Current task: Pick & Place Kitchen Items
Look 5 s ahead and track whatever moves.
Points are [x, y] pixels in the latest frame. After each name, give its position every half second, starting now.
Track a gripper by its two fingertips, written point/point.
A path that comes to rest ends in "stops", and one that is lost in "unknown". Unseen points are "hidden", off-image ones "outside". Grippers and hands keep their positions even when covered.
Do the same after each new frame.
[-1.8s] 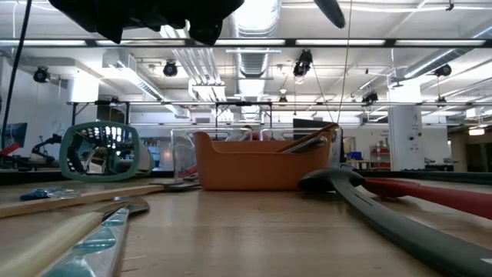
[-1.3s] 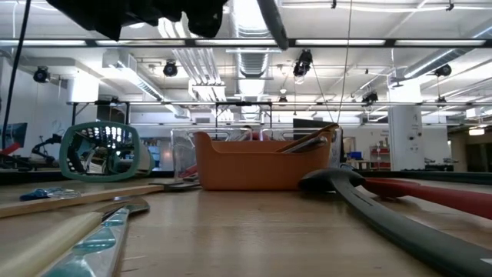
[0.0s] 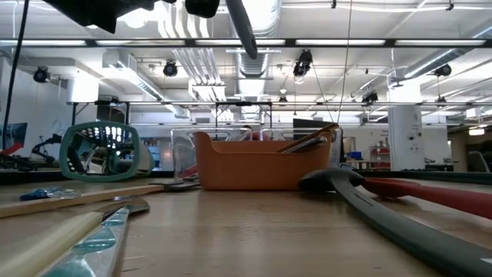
gray plastic knife: [238, 14] [237, 16] [229, 28] [222, 50] [222, 71] [233, 104] [234, 122] hidden hidden hidden hidden
robot's left gripper: outside outside outside [230, 49]/[231, 49] [221, 82]/[223, 81] [229, 120]/[231, 119] [223, 140]/[224, 139] [218, 151]/[222, 149] [217, 135]/[225, 129] [214, 72]/[219, 62] outside
robot's right gripper: outside outside outside outside [305, 15]/[315, 21] [314, 24]/[323, 29] [318, 34]/[326, 38] [319, 35]/[326, 39] stops

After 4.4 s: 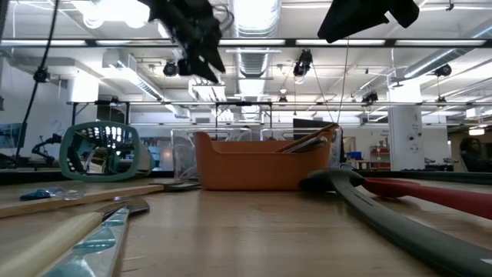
blue spatula with clear handle: [50, 194] [50, 194] [50, 194] [50, 194] [50, 194] [50, 194] [50, 194] [50, 194] [49, 193] [53, 189] [92, 158]
robot's left gripper: [214, 81]/[221, 71] [209, 4]/outside outside [156, 17]/outside [106, 58]/[76, 41] [53, 84]/outside [63, 133]/[11, 138] [69, 167]/[22, 178] [64, 192]/[12, 205] [37, 216]/[11, 221] [57, 159]/[52, 160]

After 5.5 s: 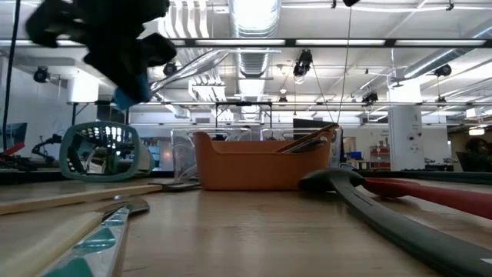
blue spatula with clear handle: [167, 79] [211, 56] [240, 54] [240, 46] [244, 50] [251, 62] [297, 79] [301, 114] hidden hidden hidden
robot's left gripper: [144, 100]/[142, 99] [190, 78]/[188, 78] [213, 72]/[211, 72] [215, 60]/[213, 60] [213, 61]/[212, 61] [207, 52]/[197, 53] [191, 26]/[188, 22] [188, 18]/[185, 10] [185, 14]/[183, 6] [185, 11]/[183, 2] [185, 11]/[182, 2]
robot's right gripper: outside outside [271, 9]/[275, 19] [270, 30]/[274, 36] [271, 35]/[271, 35] [285, 48]/[285, 48] [317, 70]/[317, 70] [312, 107]/[312, 107] [305, 134]/[305, 134] [306, 152]/[306, 152] [309, 168]/[309, 168]

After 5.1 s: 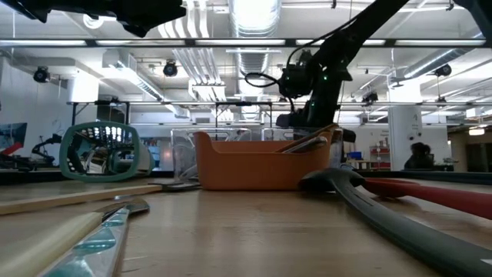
robot's left gripper: [185, 11]/[182, 2] [185, 11]/[182, 2] [185, 13]/[182, 3] [180, 35]/[176, 26] [170, 57]/[163, 50] [146, 75]/[128, 68] [132, 97]/[111, 92] [131, 100]/[109, 95] [131, 126]/[104, 127] [118, 131]/[73, 134] [55, 127]/outside
robot's right gripper: [309, 169]/[309, 169] [308, 170]/[312, 171] [295, 159]/[306, 161] [292, 110]/[301, 113] [312, 57]/[318, 62] outside/[355, 1] [360, 7]/[367, 19] [374, 55]/[384, 63] [350, 46]/[364, 60] [314, 10]/[326, 29] outside/[306, 18]

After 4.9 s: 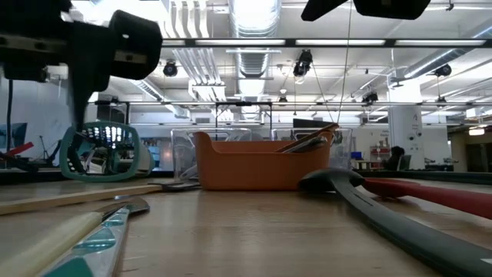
cream-handled utensil: [65, 235] [65, 235] [65, 235] [65, 235] [50, 238] [23, 242] [3, 245] [31, 229] [145, 132] [179, 36] [222, 27]
fork with teal and white handle: [100, 240] [100, 240] [100, 240] [100, 240] [136, 235] [197, 227] [246, 221] stops
dark spatula with wooden handle: [95, 195] [95, 195] [95, 195] [95, 195] [95, 195] [95, 195] [95, 195] [94, 186] [97, 139] [112, 117] [92, 192]
robot's left gripper: [75, 127]/outside [61, 176]/outside [60, 189]/outside [57, 194]/outside outside outside outside outside [134, 131]/[116, 133] [212, 20]/[202, 19] [257, 9]/[253, 8]
robot's right gripper: outside/[307, 16] outside/[304, 15] outside/[299, 7] outside/[298, 0] outside outside outside outside outside outside outside

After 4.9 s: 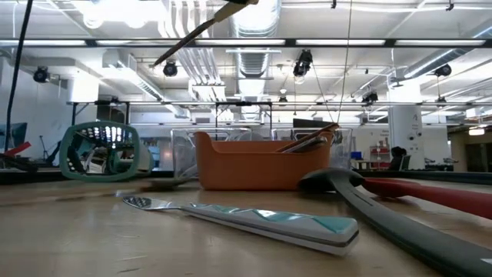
cream-handled utensil: [213, 22] [258, 48] [270, 74] [273, 88] [279, 117] [286, 144] [284, 147] [283, 150] stops
robot's left gripper: [252, 4]/[248, 4] [266, 48]/[264, 48] [292, 59]/[291, 59] [277, 84]/[274, 84] [285, 126]/[283, 126] [283, 147]/[282, 148] [282, 128]/[274, 129] [251, 45]/[243, 39] [212, 38]/[207, 36] stops
robot's right gripper: outside outside outside outside outside outside outside outside [457, 109]/[467, 109] [418, 153]/[458, 155] [412, 217]/[446, 218]

